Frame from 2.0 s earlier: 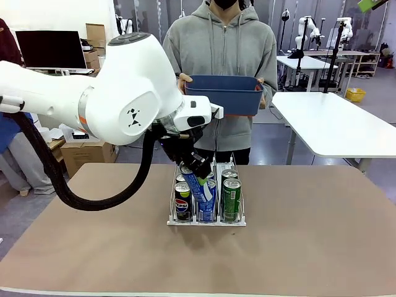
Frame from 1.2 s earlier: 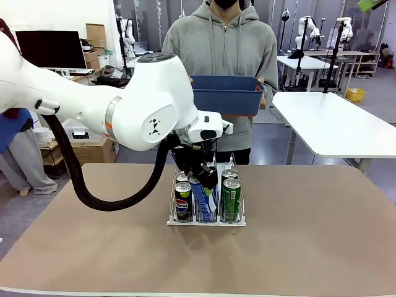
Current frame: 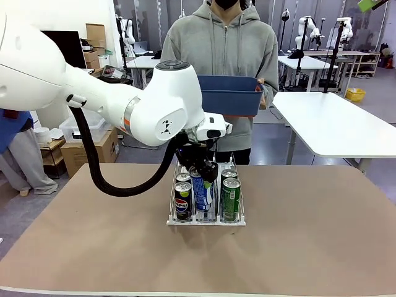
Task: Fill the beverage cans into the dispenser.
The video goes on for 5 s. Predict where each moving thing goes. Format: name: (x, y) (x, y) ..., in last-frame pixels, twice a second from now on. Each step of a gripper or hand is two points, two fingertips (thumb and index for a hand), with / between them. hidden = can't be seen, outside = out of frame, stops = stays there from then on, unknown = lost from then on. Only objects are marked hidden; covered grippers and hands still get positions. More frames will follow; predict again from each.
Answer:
blue beverage can: (202, 189) (203, 193) (204, 198) (204, 200) stops
robot's left gripper: (208, 186)/(196, 178) (209, 193)/(197, 185) (210, 198)/(198, 189) (210, 201)/(197, 191) (213, 195)/(195, 181) (213, 186)/(193, 171) (215, 188)/(195, 173) (215, 178)/(194, 164) (181, 131)/(166, 119) (140, 64)/(130, 56) (122, 37)/(109, 32)

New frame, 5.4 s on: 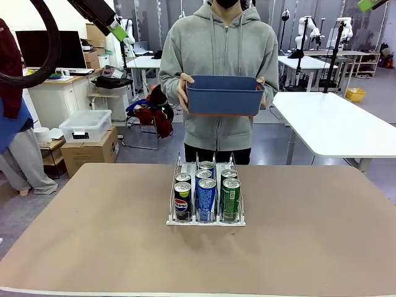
black Pepsi can: hidden hidden hidden hidden (146, 65) (144, 66) (144, 68) (150, 72) (150, 71) (152, 72) (154, 73)
blue plastic bin: (225, 95) (224, 93) (224, 94) (220, 95) (216, 95) (214, 95) (215, 95) (220, 97) stops
hand on the left: (194, 81)/(187, 103) (207, 75)/(204, 81) (209, 87)/(215, 88) (189, 79)/(190, 87) (169, 71)/(165, 85) (160, 69)/(153, 85) (160, 70)/(154, 87) (166, 73)/(159, 91) (167, 72)/(160, 90) (169, 73)/(162, 91) (170, 74)/(164, 91)
hand on the right: (257, 80)/(264, 102) (257, 77)/(263, 99) (256, 77)/(264, 97) (252, 79)/(259, 100) (248, 80)/(254, 102) (247, 80)/(253, 102) (248, 79)/(255, 101) (253, 80)/(260, 103) stops
robot's left gripper: (124, 39)/(111, 34) (124, 39)/(111, 34) (124, 39)/(111, 34) (124, 39)/(111, 34) (124, 39)/(111, 34) (124, 39)/(111, 34) (124, 39)/(111, 34) (124, 39)/(111, 34) (126, 40)/(113, 34) (145, 52)/(131, 44) (148, 64)/(135, 52)

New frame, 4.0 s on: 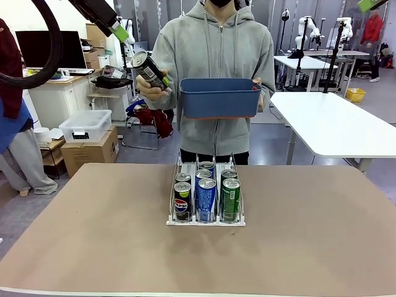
hand on the left: (167, 72)/(160, 90) (169, 73)/(162, 91) (170, 74)/(164, 91) (171, 74)/(165, 92) (170, 72)/(164, 90) (169, 72)/(163, 91) (168, 73)/(162, 91) (168, 72)/(162, 91) (167, 72)/(161, 90) (166, 72)/(160, 90) (169, 72)/(166, 96)
robot's left gripper: (126, 40)/(113, 34) (145, 52)/(131, 44) (148, 64)/(135, 52) (153, 69)/(139, 58) (157, 72)/(142, 60) (159, 76)/(144, 65) (158, 75)/(148, 68) stops

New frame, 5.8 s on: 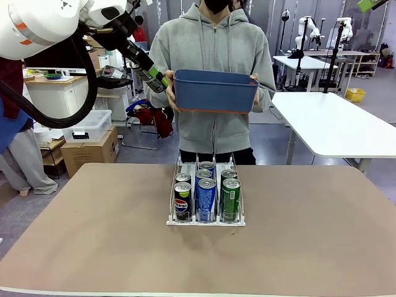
black Pepsi can: (150, 74) (151, 76) (152, 92) (148, 119) (150, 130) (152, 140) (155, 168) (169, 181) (169, 186) (167, 194) (170, 195)
blue plastic bin: (215, 91) (222, 90) (228, 93) (231, 94) (231, 93) (231, 92) (232, 93) (233, 93) stops
hand on the left: (174, 74)/(176, 101) (181, 72)/(182, 100) (189, 76)/(189, 101) (194, 77)/(193, 102) (193, 76)/(193, 101) (193, 75)/(193, 100) (195, 76)/(194, 101) stops
hand on the right: (251, 77)/(256, 99) (258, 74)/(263, 97) (263, 75)/(268, 98) (265, 77)/(271, 100) (265, 76)/(270, 99) (264, 76)/(270, 98) (265, 76)/(270, 99) (265, 77)/(271, 99) stops
robot's left gripper: (156, 75)/(146, 67) (156, 75)/(146, 67) (162, 89)/(150, 80) (154, 121)/(143, 110) (154, 128)/(144, 117) (157, 136)/(147, 124) (163, 170)/(151, 156) (178, 186)/(168, 170) (178, 190)/(169, 175) (174, 199)/(165, 184) (177, 200)/(168, 186)

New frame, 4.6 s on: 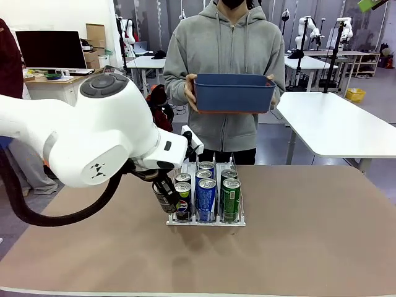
black Pepsi can: (166, 196) (171, 195) (171, 197) (177, 200) (179, 196) (182, 194) (184, 195) (184, 200) (183, 201) stops
black Pepsi can: (183, 202) (184, 201) (186, 200) (184, 200) (186, 196) (187, 191) (186, 188) (186, 190) (186, 191) stops
black Pepsi can: (183, 192) (184, 192) (184, 191) (184, 191) (185, 187) (185, 182) hidden hidden hidden (185, 184) (185, 184)
robot's left gripper: (174, 201)/(165, 186) (177, 200)/(169, 187) (178, 202)/(169, 189) (184, 208)/(175, 195) (181, 196)/(172, 184) (187, 196)/(178, 185) (191, 199)/(181, 189) (191, 203)/(182, 192) (192, 192)/(178, 175) (192, 183)/(176, 164) (193, 184)/(177, 166)

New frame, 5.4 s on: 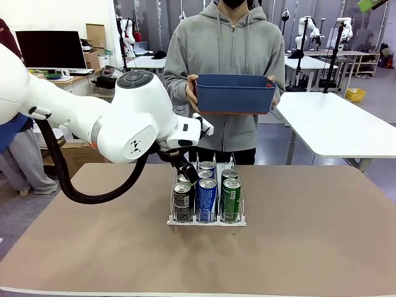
green beverage can: hidden hidden hidden hidden hidden (259, 48) (286, 56) (291, 60) (292, 63) (296, 64) (298, 64)
blue plastic bin: (236, 94) (236, 94) (233, 95) (231, 96) (227, 95) (218, 92) (203, 93) (199, 97) (210, 97) (215, 99) (216, 100)
hand on the left: (198, 77)/(197, 102) (198, 77)/(197, 102) (197, 77)/(196, 102) (197, 78)/(194, 102) (193, 79)/(191, 102) (184, 78)/(181, 102) (171, 77)/(166, 102) (166, 82)/(161, 106) (176, 82)/(173, 106) (181, 83)/(177, 108) (182, 84)/(178, 109)
hand on the right: (268, 78)/(273, 101) (268, 79)/(273, 101) (259, 84)/(259, 98) (249, 89)/(244, 94) (246, 75)/(237, 76) (261, 53)/(254, 57) (274, 61)/(279, 70) (273, 63)/(284, 74) (274, 67)/(285, 78) (278, 67)/(289, 78) (281, 67)/(292, 78)
robot's left gripper: (193, 183)/(177, 165) (168, 136)/(157, 119) (129, 65)/(125, 52) (119, 27)/(110, 23) stops
robot's right gripper: (372, 5)/(361, 7) (372, 5)/(361, 7) (372, 5)/(361, 7) (372, 5)/(361, 7) (372, 5)/(361, 7) (372, 5)/(361, 7) (372, 5)/(361, 7) (372, 5)/(361, 7) (372, 5)/(361, 7) (372, 5)/(361, 7) (365, 10)/(355, 14)

